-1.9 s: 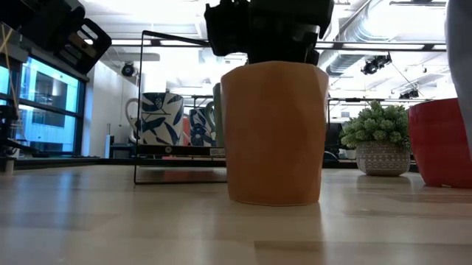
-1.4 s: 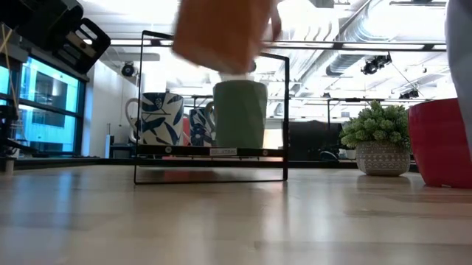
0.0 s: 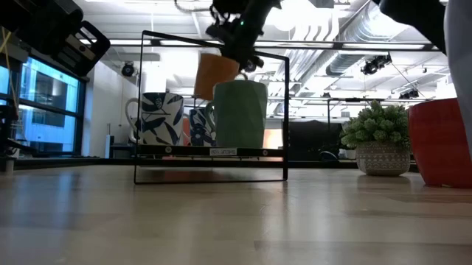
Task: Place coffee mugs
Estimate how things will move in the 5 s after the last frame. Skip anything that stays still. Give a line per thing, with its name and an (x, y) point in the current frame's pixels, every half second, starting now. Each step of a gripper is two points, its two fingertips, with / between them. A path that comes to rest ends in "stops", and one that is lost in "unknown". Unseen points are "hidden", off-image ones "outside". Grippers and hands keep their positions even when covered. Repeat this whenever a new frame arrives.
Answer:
orange faceted mug: (217, 78) (214, 94) (211, 110) (209, 126) stops
robot's left gripper: (59, 7)/outside (59, 8)/outside (59, 8)/outside (59, 8)/outside (59, 8)/outside (58, 8)/outside (58, 10)/outside (59, 11)/outside (57, 14)/outside (56, 18)/outside (56, 18)/outside
robot's right gripper: (222, 84)/(222, 84) (219, 107)/(219, 107) (215, 120)/(215, 120) (216, 124)/(216, 124) (213, 123)/(217, 124) (214, 110)/(220, 112) (214, 63)/(221, 68) (241, 36)/(245, 41) (237, 77)/(240, 81) (232, 94)/(235, 97) (224, 105)/(226, 106)

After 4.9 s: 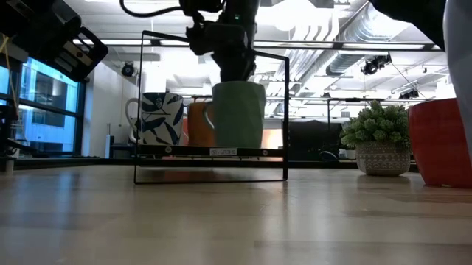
green faceted mug: (237, 116) (230, 118) (226, 119) stops
robot's left gripper: (56, 18)/outside (56, 18)/outside (54, 26)/outside (54, 26)/outside (54, 28)/outside (53, 29)/(16, 0) (54, 30)/(17, 0) (56, 36)/(26, 5) (94, 51)/(76, 26) (81, 47)/(61, 20) (75, 47)/(53, 18)
robot's right gripper: (226, 105)/(228, 106) (224, 108)/(226, 109) (220, 108)/(222, 109) (222, 107)/(224, 109) (241, 59)/(243, 61) outside outside (352, 36)/(350, 42) (374, 14)/(366, 24) (370, 8)/(362, 17) (375, 47)/(371, 56)

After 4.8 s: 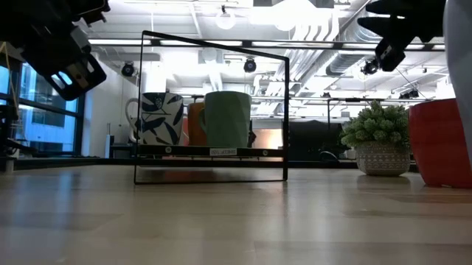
red mug with white handle: (447, 144) (447, 144) (447, 144) (445, 144) (432, 127) (418, 111) (405, 94) (318, 12) (273, 18) (259, 36) (261, 42)
robot's left gripper: (77, 46)/(56, 18) (74, 47)/(53, 19) (72, 53)/(51, 26) (72, 54)/(51, 26) (72, 54)/(51, 26) (72, 53)/(51, 26) (71, 56)/(50, 29) (68, 64)/(47, 38) (55, 83)/(32, 60) stops
robot's right gripper: (364, 10)/(358, 20) (393, 54)/(390, 62) (414, 110)/(411, 112) (420, 129)/(417, 130) (422, 147)/(417, 146) (418, 153)/(418, 153) (381, 110)/(381, 110) (304, 12)/(304, 13) (258, 32)/(258, 32) (251, 57)/(251, 57) (254, 63)/(254, 63)

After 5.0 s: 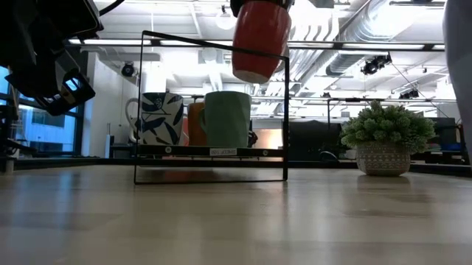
red mug with white handle: (261, 42) (263, 49) (260, 63) (256, 74) (252, 81) (249, 89) (247, 96) (243, 97) (241, 94) (243, 96) (242, 101)
robot's left gripper: (54, 86)/(32, 64) (54, 86)/(32, 64) (54, 87)/(32, 65) (50, 95)/(28, 74) (47, 101)/(25, 82) (47, 102)/(25, 83) (45, 106)/(23, 87) stops
robot's right gripper: (254, 63)/(254, 63) (256, 69)/(256, 69) (254, 83)/(254, 83) (252, 90)/(252, 90) (250, 100)/(250, 100) (251, 108)/(251, 108) (251, 116)/(251, 116) (247, 120)/(247, 120) (242, 112)/(242, 112) (248, 112)/(248, 112) (248, 113)/(248, 113)

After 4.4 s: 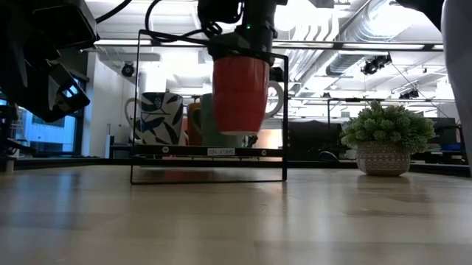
red mug with white handle: (243, 95) (242, 100) (241, 105) (241, 109) (242, 110) (242, 111) (242, 111) (238, 111) stops
robot's left gripper: (45, 105)/(23, 87) (45, 105)/(23, 87) (45, 105)/(23, 87) (44, 105)/(21, 86) (43, 105)/(21, 86) (43, 105)/(21, 86) (43, 105)/(21, 86) (43, 105)/(21, 86) (44, 105)/(20, 86) (44, 105)/(20, 86) (32, 114)/(9, 95)
robot's right gripper: (248, 112)/(248, 112) (248, 113)/(248, 113) (249, 118)/(249, 118) (246, 121)/(251, 121) (246, 120)/(251, 121) (244, 119)/(250, 121) (238, 117)/(253, 121) (237, 87)/(252, 92) (211, 58)/(225, 69) (194, 49)/(204, 59) (187, 63)/(198, 72)

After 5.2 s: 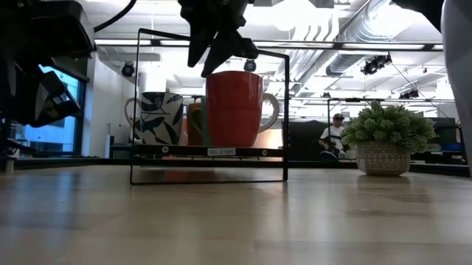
red mug with white handle: (237, 110) (237, 110) (237, 110) (237, 110) (238, 110) (243, 111) (248, 111) stops
robot's left gripper: (32, 114)/(11, 95) outside outside outside outside outside outside outside outside outside outside
robot's right gripper: (193, 68)/(203, 76) (179, 56)/(189, 66) (176, 55)/(187, 65) (181, 60)/(191, 69) (179, 65)/(188, 73) (188, 83)/(192, 85) (180, 78)/(184, 81) (223, 41)/(225, 43) outside (387, 11)/(387, 15) outside

